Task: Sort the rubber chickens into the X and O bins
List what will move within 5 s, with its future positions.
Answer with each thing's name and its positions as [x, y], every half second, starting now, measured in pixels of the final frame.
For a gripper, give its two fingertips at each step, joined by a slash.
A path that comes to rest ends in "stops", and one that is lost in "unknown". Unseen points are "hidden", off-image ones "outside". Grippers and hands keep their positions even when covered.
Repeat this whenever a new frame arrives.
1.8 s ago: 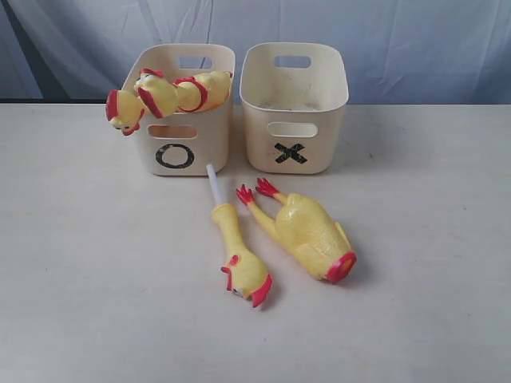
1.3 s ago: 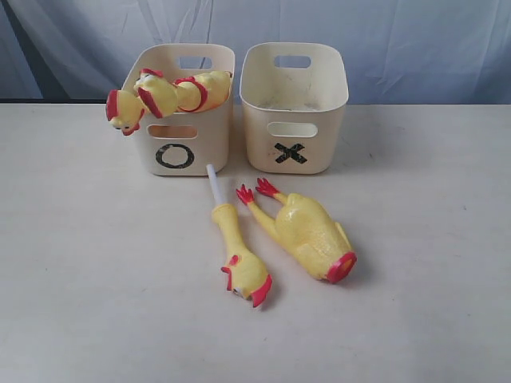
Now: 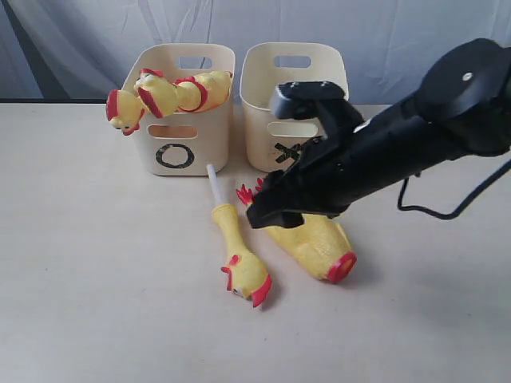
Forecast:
rubber chicken head and neck with white tube: [239, 250] [239, 250] [239, 250] [239, 250] [239, 250] [238, 260] [237, 273] [248, 249] [284, 164] [301, 84] [310, 49]
robot's right gripper: [251, 218]/[285, 205] [199, 227]/[234, 211] [208, 244]/[241, 228] [214, 256]/[246, 239] [219, 258]/[246, 244] [223, 258]/[241, 249] [220, 283]/[233, 278] [233, 253]/[247, 249] [278, 170]/[293, 165] [290, 81]/[302, 78] [303, 39]/[314, 38]

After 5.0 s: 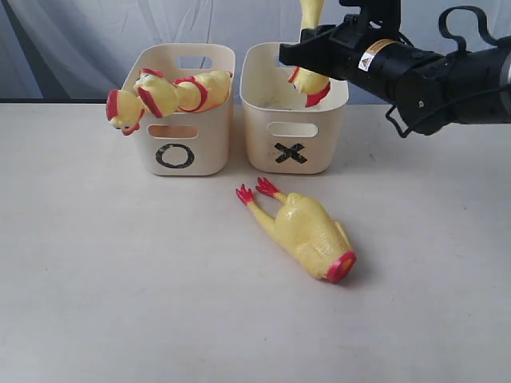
rubber chicken head and neck with white tube: [310, 49] [324, 59] [325, 62] [307, 86] [289, 109] stops
robot's right gripper: [303, 39]/[314, 38] [320, 50]/[331, 50] [316, 60]/[329, 60] [307, 61]/[336, 61] [286, 52]/[316, 48] [291, 96]/[322, 88] [310, 191]/[341, 178] [309, 232]/[339, 217] [297, 245]/[339, 221] [300, 251]/[329, 233] [320, 235]/[330, 229]

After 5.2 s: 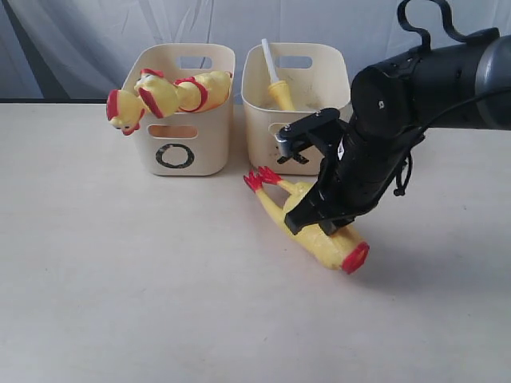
rubber chicken head and neck with white tube: [289, 109] [289, 109] [289, 109] [289, 109] [289, 109] [289, 109] [289, 109] [289, 109] [293, 109] [303, 107] [304, 106]
headless rubber chicken body: [315, 222] [322, 205] [317, 157] [306, 91] [287, 26] [273, 28] [301, 35] [289, 61] [289, 79] [283, 106] [282, 106]
robot's right gripper: [324, 227]/[334, 220] [335, 223]/[346, 216] [336, 177]/[348, 169] [326, 112]/[339, 106] [298, 46]/[310, 41] [284, 46]/[295, 39] [312, 53]/[322, 49] [299, 83]/[308, 79] [299, 86]/[309, 82] [297, 70]/[319, 62] [384, 39]/[384, 39]

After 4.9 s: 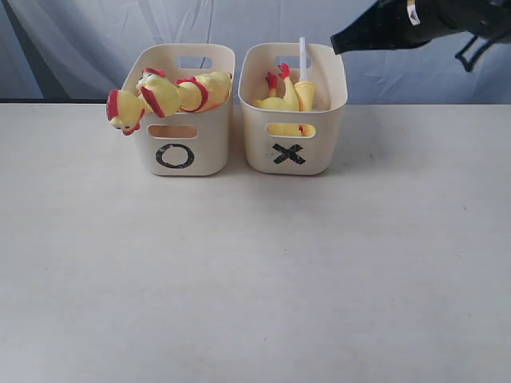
robot's right gripper: [381, 27]/[381, 27] [384, 82]/[384, 82] [407, 73]/[407, 73] [409, 72]/[409, 72] outside outside outside outside outside outside outside

